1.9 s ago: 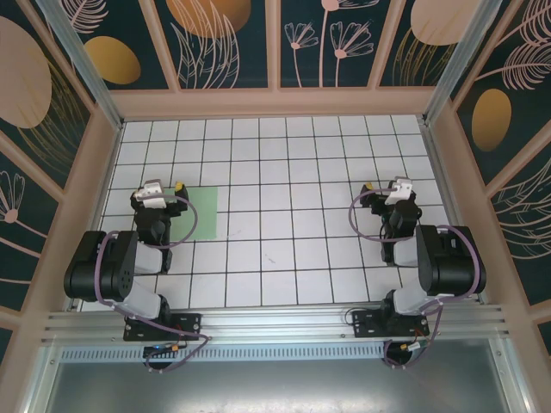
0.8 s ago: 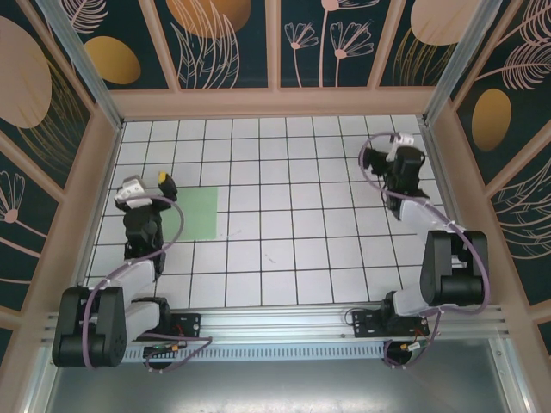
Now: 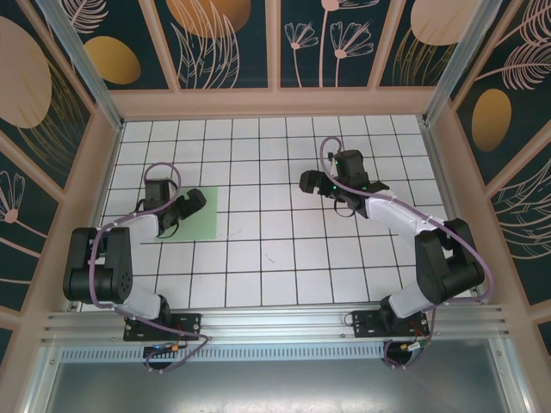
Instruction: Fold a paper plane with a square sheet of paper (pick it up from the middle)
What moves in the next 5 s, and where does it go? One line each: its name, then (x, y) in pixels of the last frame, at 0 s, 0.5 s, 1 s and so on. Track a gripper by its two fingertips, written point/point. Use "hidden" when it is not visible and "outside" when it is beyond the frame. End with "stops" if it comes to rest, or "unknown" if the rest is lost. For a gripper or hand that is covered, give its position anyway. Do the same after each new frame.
green paper sheet: (189, 213) (202, 216) (209, 217) (213, 218) (226, 218) (258, 218) stops
robot's left gripper: (178, 214)/(200, 200) (198, 216)/(219, 202) (220, 217)/(238, 201) (213, 215)/(236, 201) (228, 220)/(253, 209) (267, 220)/(289, 207) (210, 191)/(234, 175) (175, 211)/(200, 195) stops
robot's right gripper: (304, 181)/(330, 185) (308, 183)/(334, 188) (307, 190)/(332, 197) (308, 189)/(333, 198) (313, 187)/(339, 196) (325, 197)/(349, 208) (289, 192)/(312, 200) (256, 207)/(281, 211) (249, 212)/(275, 215) stops

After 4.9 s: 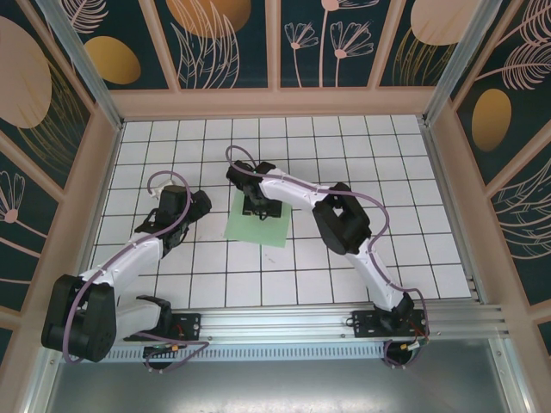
green paper sheet: (260, 217) (260, 217) (260, 217) (261, 216) (267, 214) (278, 215) (291, 218) (300, 219) (303, 222) (306, 226) (306, 226)
robot's left gripper: (175, 214)/(201, 199) (177, 213)/(202, 199) (177, 213)/(202, 198) (179, 213)/(204, 199) (183, 213)/(208, 199) (204, 203)/(224, 189) (230, 200)/(249, 188) (247, 199)/(264, 190) (265, 202)/(278, 197) (271, 202)/(283, 197) (275, 203)/(285, 199)
robot's right gripper: (255, 212)/(274, 214) (250, 210)/(274, 212) (255, 213)/(274, 214) (260, 211)/(271, 212) (265, 203)/(275, 204) (286, 213)/(297, 216) (302, 211)/(317, 217) (310, 217)/(325, 223) (314, 221)/(329, 226) (316, 225)/(332, 230) (317, 225)/(332, 231)

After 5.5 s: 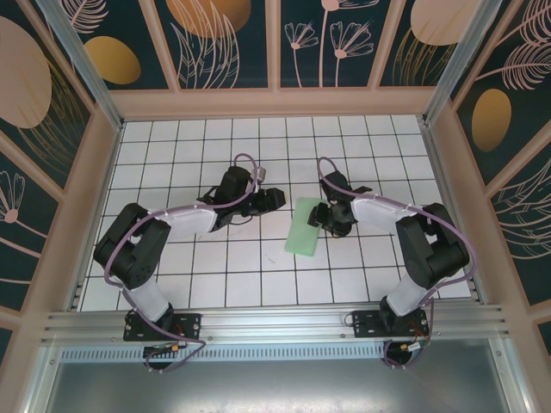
robot's left gripper: (276, 204)/(286, 200) (276, 205)/(286, 201) (277, 205)/(286, 202) (284, 207)/(290, 205) (295, 216)/(296, 215) (296, 221)/(297, 221) stops
robot's right gripper: (314, 224)/(330, 230) (313, 225)/(329, 230) (313, 225)/(329, 231) (313, 225)/(330, 231) (313, 225)/(330, 231) (314, 225)/(330, 231) (313, 225)/(330, 230) (311, 213)/(318, 216) (309, 220)/(313, 223) (313, 227)/(318, 229) (316, 232)/(321, 234)

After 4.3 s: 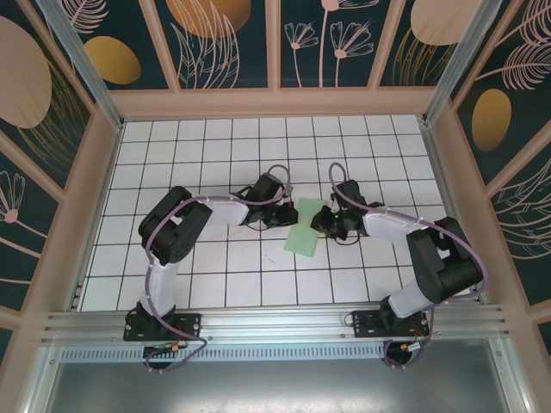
robot's right gripper: (313, 227)/(317, 229) (316, 232)/(320, 234) (316, 230)/(321, 233) (312, 233)/(316, 236) (315, 239)/(319, 242) (310, 235)/(315, 239) (310, 244)/(315, 247) (307, 246)/(311, 250) (307, 251)/(312, 254) (314, 227)/(319, 230) (316, 230)/(321, 233)

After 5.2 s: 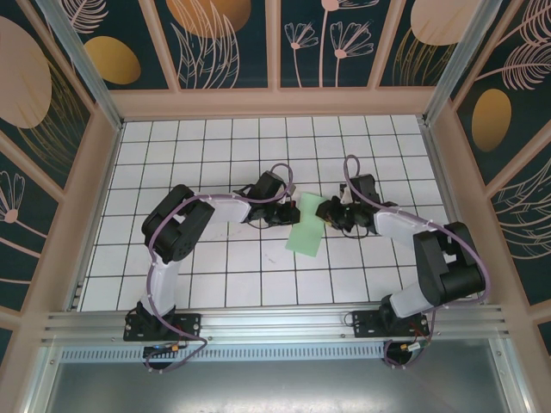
robot's right gripper: (317, 215)/(321, 218) (317, 221)/(322, 224) (317, 213)/(322, 217) (317, 215)/(322, 219) (316, 198)/(321, 202) (319, 208)/(324, 212) (320, 196)/(326, 200) (325, 203)/(331, 208) (325, 193)/(330, 198) (325, 201)/(330, 205) (322, 207)/(327, 212)

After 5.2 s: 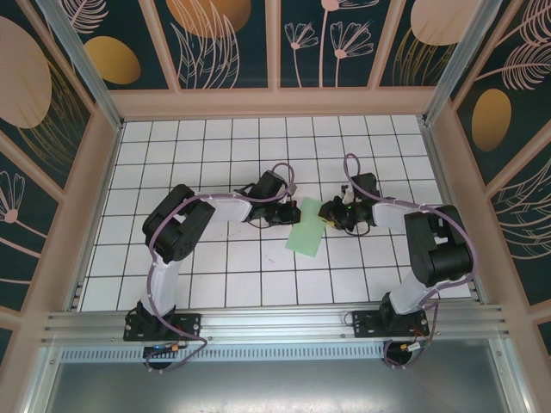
robot's right gripper: (319, 215)/(324, 219) (321, 219)/(326, 223) (321, 212)/(326, 216) (324, 200)/(328, 204) (325, 201)/(329, 205) (317, 218)/(322, 222) (319, 226)/(325, 230) (315, 233)/(320, 237) (311, 231)/(316, 235) (311, 240)/(317, 244) (309, 246)/(315, 250)

